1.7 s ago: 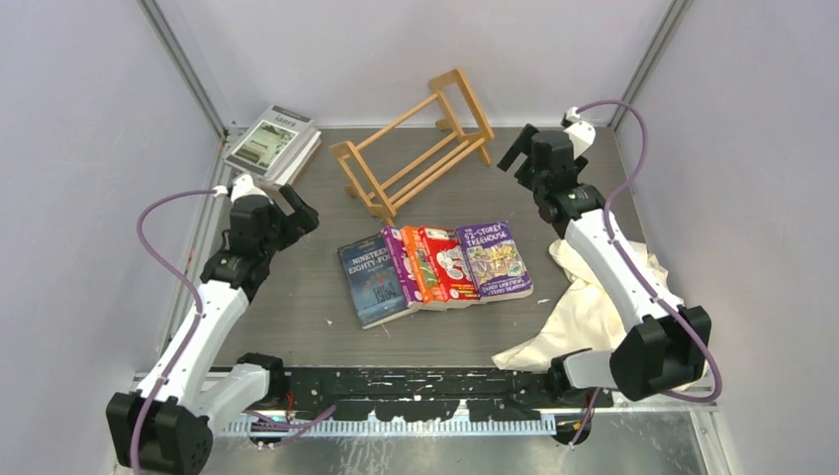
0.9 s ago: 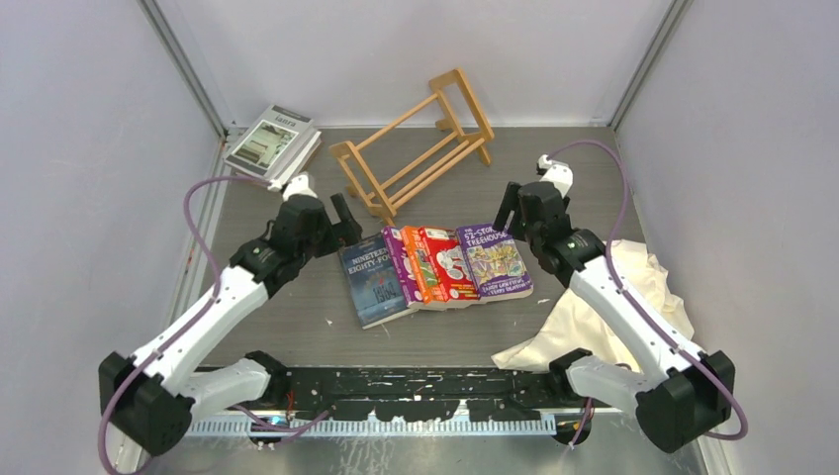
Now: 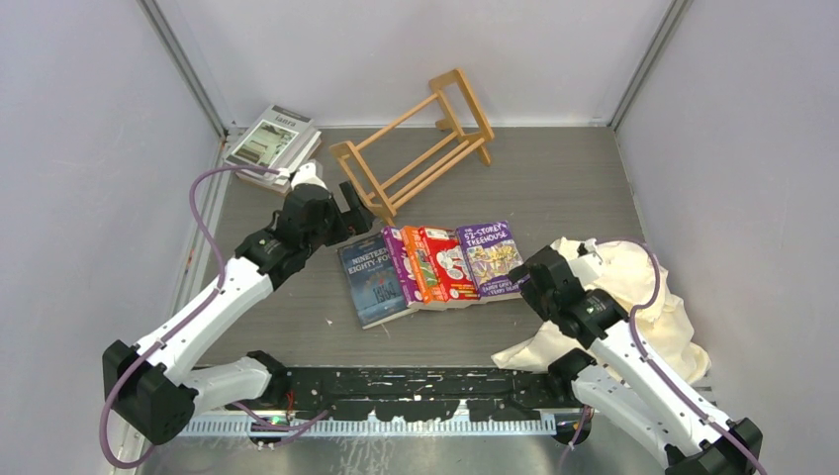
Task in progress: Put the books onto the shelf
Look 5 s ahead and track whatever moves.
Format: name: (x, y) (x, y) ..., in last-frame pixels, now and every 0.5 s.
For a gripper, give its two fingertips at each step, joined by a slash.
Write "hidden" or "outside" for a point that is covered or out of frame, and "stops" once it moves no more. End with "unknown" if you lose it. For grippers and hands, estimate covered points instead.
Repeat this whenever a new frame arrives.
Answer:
purple Treehouse book: (496, 261) (496, 261) (496, 261) (498, 261) (503, 262) (510, 259) (482, 236) (454, 212) (438, 206) (427, 205) (421, 203)
robot's left gripper: (337, 227)/(372, 215) (340, 228)/(376, 217) (341, 227)/(377, 215) (346, 222)/(382, 211) (346, 222)/(382, 212) (348, 217)/(383, 205) (359, 219)/(390, 202) (375, 220)/(401, 198) (381, 213)/(406, 189) (371, 200)/(392, 176) (380, 189)/(390, 176)
robot's right gripper: (512, 273)/(532, 297) (504, 290)/(520, 317) (499, 280)/(509, 309) (497, 274)/(501, 298) (507, 284)/(507, 293) (512, 276)/(514, 284) (495, 249)/(497, 257) (467, 226)/(468, 234) (451, 222)/(451, 230) (444, 222)/(443, 230) (436, 218)/(434, 226)

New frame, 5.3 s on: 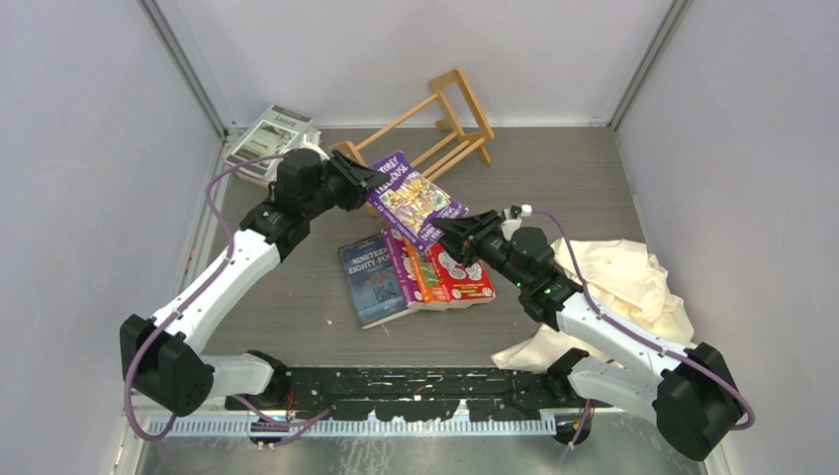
purple Treehouse book: (417, 201) (403, 176) (392, 158) (403, 150) (403, 149) (402, 153) (402, 155) hidden hidden (387, 150) (376, 149)
robot's left gripper: (383, 182)/(386, 176) (372, 156)/(377, 150) (366, 135)/(373, 130) (384, 120)/(391, 115) (388, 134)/(396, 131) (392, 131)/(400, 127) (393, 131)/(400, 127) (386, 131)/(396, 125) (347, 113)/(368, 99) (318, 128)/(338, 112) (300, 142)/(319, 124)
robot's right gripper: (433, 219)/(432, 228) (428, 208)/(426, 220) (431, 190)/(438, 201) (424, 178)/(444, 176) (406, 178)/(426, 168) (403, 181)/(422, 170) (404, 174)/(414, 167) (403, 172)/(413, 166) (404, 172)/(413, 166) (396, 165)/(404, 159) (383, 160)/(391, 155)

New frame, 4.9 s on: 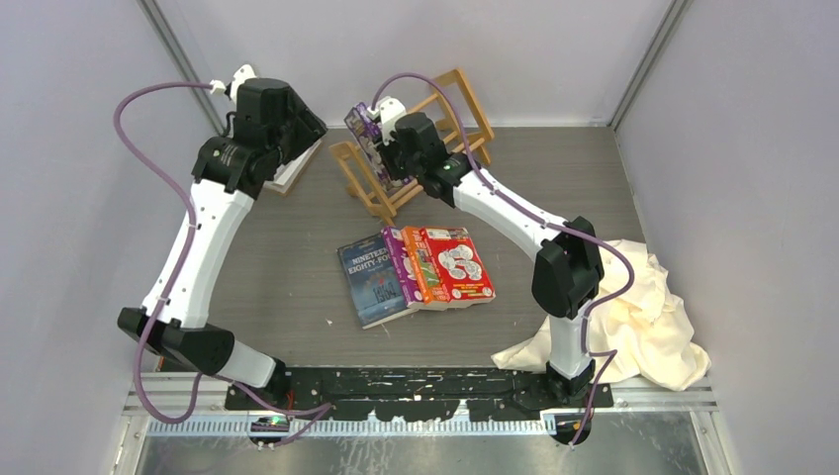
purple Treehouse book: (376, 148) (372, 152) (374, 160) (373, 164) stops
robot's left gripper: (302, 140)/(322, 123) (295, 150)/(314, 132) (292, 154)/(311, 137) (288, 159)/(307, 141) (287, 168)/(306, 151) (287, 171)/(306, 153) (288, 171)/(306, 154) (302, 193)/(320, 176) (305, 201)/(322, 185) stops
robot's right gripper: (384, 161)/(392, 156) (380, 167)/(387, 162) (378, 177)/(385, 171) (377, 180)/(384, 175) (377, 182)/(385, 176) (377, 183)/(389, 174) (388, 174)/(403, 164) (421, 234)/(440, 223) (428, 286)/(447, 272) (439, 298)/(458, 284) (436, 304)/(460, 286)

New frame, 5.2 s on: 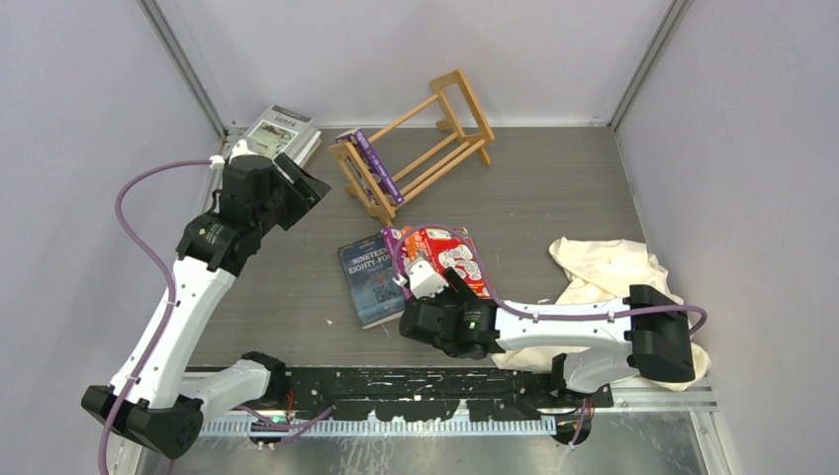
red book: (458, 265) (460, 264) (470, 260) (474, 258) (473, 258) (473, 258) (473, 258) (473, 258) (475, 257) (479, 249) (463, 226)
robot's left gripper: (309, 203)/(327, 185) (308, 202)/(327, 185) (309, 201)/(328, 183) (310, 200)/(328, 182) (310, 200)/(328, 182) (310, 198)/(328, 181) (310, 197)/(329, 180) (313, 197)/(332, 180) (313, 197)/(332, 180) (312, 194)/(331, 178) (332, 181)/(351, 165)
robot's right gripper: (437, 305)/(461, 286) (446, 306)/(469, 288) (450, 302)/(472, 284) (451, 297)/(475, 280) (457, 277)/(490, 279) (480, 283)/(500, 304) (478, 287)/(488, 313) (482, 281)/(488, 306) (487, 272)/(487, 288) (491, 266)/(491, 271) (489, 242)/(490, 247)

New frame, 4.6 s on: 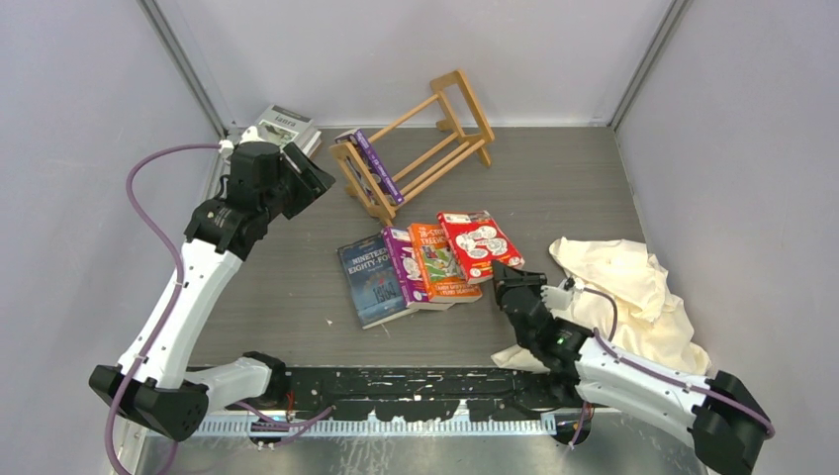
red book: (481, 245) (459, 221) (436, 197) (425, 184) (417, 175) (412, 170) (399, 163) (388, 149) (381, 140) (384, 138) (392, 133)
orange book: (444, 262) (455, 261) (465, 259) stops
robot's left gripper: (312, 194)/(332, 178) (339, 178)/(358, 162) (364, 179)/(383, 165) (370, 179)/(388, 164) (372, 169)/(390, 153) (380, 158)/(385, 153) (376, 152)/(380, 149) (365, 130)/(370, 126) (360, 126)/(365, 123) (363, 114)/(368, 111) (378, 113)/(384, 111)
robot's right gripper: (495, 262)/(495, 267) (483, 232)/(485, 237) (454, 203)/(455, 209) (441, 184)/(441, 189) (435, 186)/(434, 192) (430, 184)/(429, 190) (422, 183)/(423, 199) (427, 199)/(438, 213) (448, 160)/(475, 157) (445, 116)/(490, 106) (408, 142)/(445, 121)

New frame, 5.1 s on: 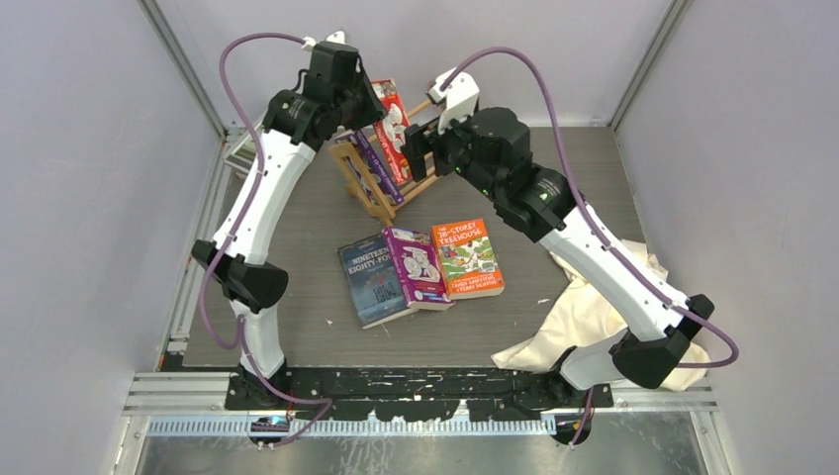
red book: (393, 133) (396, 135) (400, 136) (401, 136) hidden hidden (390, 143) (383, 148) (380, 149) (378, 152) (375, 154)
robot's left gripper: (380, 114)/(386, 111) (384, 119)/(390, 117) (387, 122)/(392, 119) (385, 120)/(391, 117) (365, 121)/(386, 109) (323, 121)/(345, 106) (306, 144)/(327, 129) (299, 153)/(319, 138) (298, 165)/(318, 150) (300, 177)/(319, 163) (300, 178)/(319, 164)
robot's right gripper: (402, 148)/(439, 126) (386, 174)/(417, 151) (384, 171)/(411, 151) (398, 161)/(404, 157) (405, 162)/(412, 157) (416, 152)/(422, 147) (402, 165)/(408, 161) (390, 166)/(395, 162) (385, 166)/(390, 163) (385, 170)/(391, 167) (380, 172)/(386, 168)

